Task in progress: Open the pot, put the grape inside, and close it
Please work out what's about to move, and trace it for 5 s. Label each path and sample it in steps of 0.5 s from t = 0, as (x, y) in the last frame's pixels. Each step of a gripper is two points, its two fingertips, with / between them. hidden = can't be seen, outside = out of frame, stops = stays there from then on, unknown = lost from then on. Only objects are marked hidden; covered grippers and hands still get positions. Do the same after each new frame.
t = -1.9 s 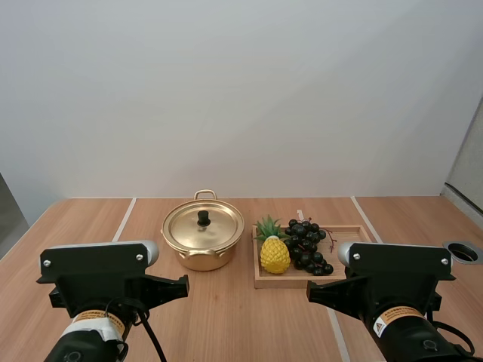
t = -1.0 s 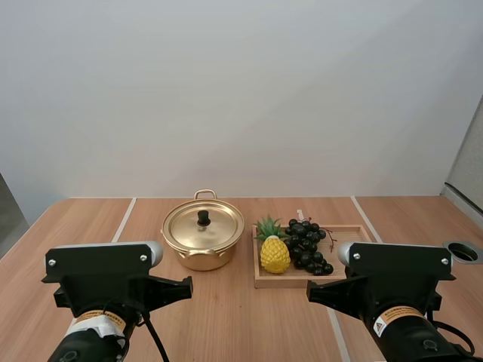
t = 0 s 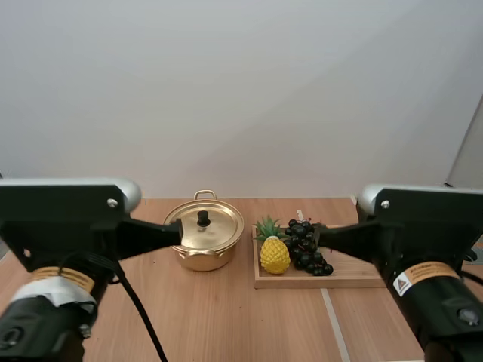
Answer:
robot's left gripper: (122, 189)/(122, 189) outside outside (77, 12)/(121, 17) (100, 41)/(156, 62) (156, 122)/(193, 140) (176, 170)/(205, 186) (190, 187)/(215, 205) (195, 193)/(218, 208) (196, 208)/(218, 223) (196, 210)/(216, 223)
robot's right gripper: (365, 202)/(365, 202) (448, 67)/(448, 67) (470, 23)/(470, 23) (360, 71)/(416, 62) (361, 45)/(426, 33) (349, 100)/(405, 87) (332, 121)/(385, 109) (333, 124)/(385, 112) (332, 133)/(383, 119) stops

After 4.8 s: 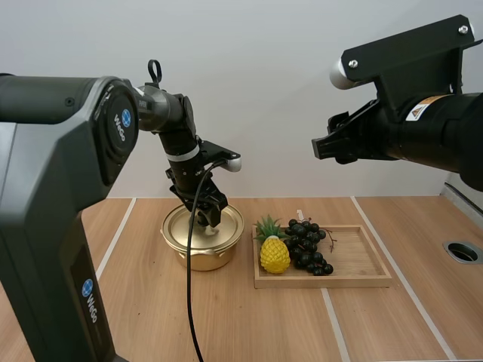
gold pot lid with black knob: (203, 225) (201, 202) (199, 189) hidden hidden hidden hidden hidden hidden hidden hidden
robot's left gripper: (195, 209)/(217, 224) (201, 212)/(210, 218) (195, 115)/(206, 122) outside outside stops
robot's right gripper: (332, 134)/(383, 120) (332, 134)/(383, 120) (332, 134)/(383, 120) (332, 128)/(384, 114) (311, 175)/(355, 166) (293, 223)/(329, 218) (290, 224)/(323, 220) (288, 232)/(320, 229) (288, 242)/(319, 239) (287, 244)/(317, 242) (292, 244)/(313, 241)

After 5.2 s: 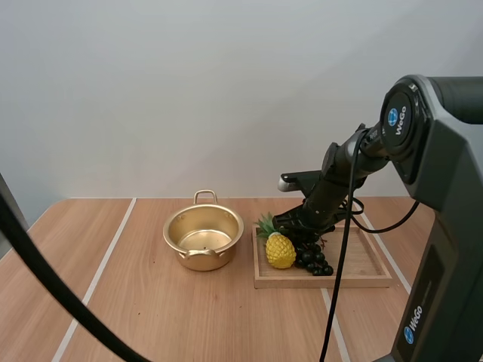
bunch of dark grapes: (306, 248) (307, 228) (306, 201) (290, 120) (228, 113) (194, 152) (197, 180) (199, 208) (201, 231) stops
robot's right gripper: (292, 244)/(312, 242) (300, 214)/(313, 212) (308, 183)/(311, 182) (297, 95)/(300, 95) (219, 98)/(221, 98) (194, 142)/(196, 141) (193, 187)/(194, 186) (189, 200)/(191, 199) (205, 228)/(206, 227) (210, 232)/(211, 231) (210, 236)/(211, 235)

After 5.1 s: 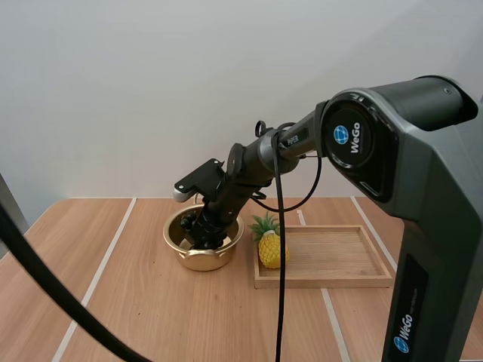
gold pot lid with black knob: hidden hidden hidden hidden hidden hidden hidden hidden (169, 83) (177, 135) (185, 188)
bunch of dark grapes: (202, 233) (192, 237) stops
robot's left gripper: outside outside outside outside outside outside outside outside (161, 73)/(178, 76) (178, 146)/(192, 147) (180, 177)/(193, 178)
robot's right gripper: (209, 235)/(210, 234) (192, 241)/(215, 223) (193, 203)/(219, 186) (262, 119)/(297, 109) (326, 28)/(380, 19) outside outside stops

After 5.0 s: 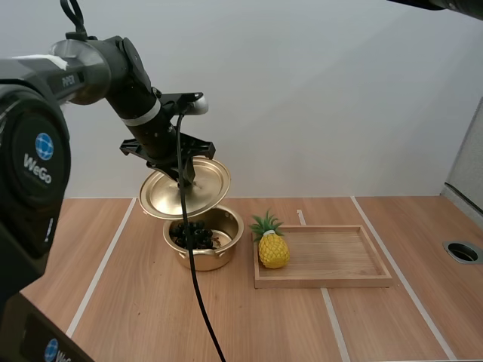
gold pot lid with black knob: (185, 188) (192, 202) (200, 216) (203, 219) (203, 220) (203, 220) (204, 223) stops
robot's left gripper: (180, 177)/(193, 178) (186, 190)/(198, 193) (193, 207)/(204, 210) (202, 204)/(213, 207) (202, 211)/(212, 215) (202, 209)/(213, 213) (202, 213)/(212, 216) (202, 214)/(213, 218) (195, 208)/(222, 217) (192, 139)/(223, 150) outside

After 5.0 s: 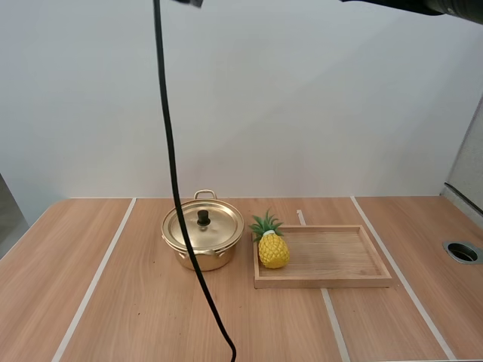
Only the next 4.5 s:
robot's left gripper: outside outside outside outside outside (80, 118)/(80, 118) (128, 207)/(128, 207) (137, 236)/(137, 236) (138, 259)/(138, 259) (138, 259)/(138, 259)
robot's right gripper: outside outside outside outside outside (386, 131)/(386, 131) (354, 218)/(354, 218) (347, 259)/(347, 259) (348, 269)/(348, 269) (348, 269)/(348, 269)

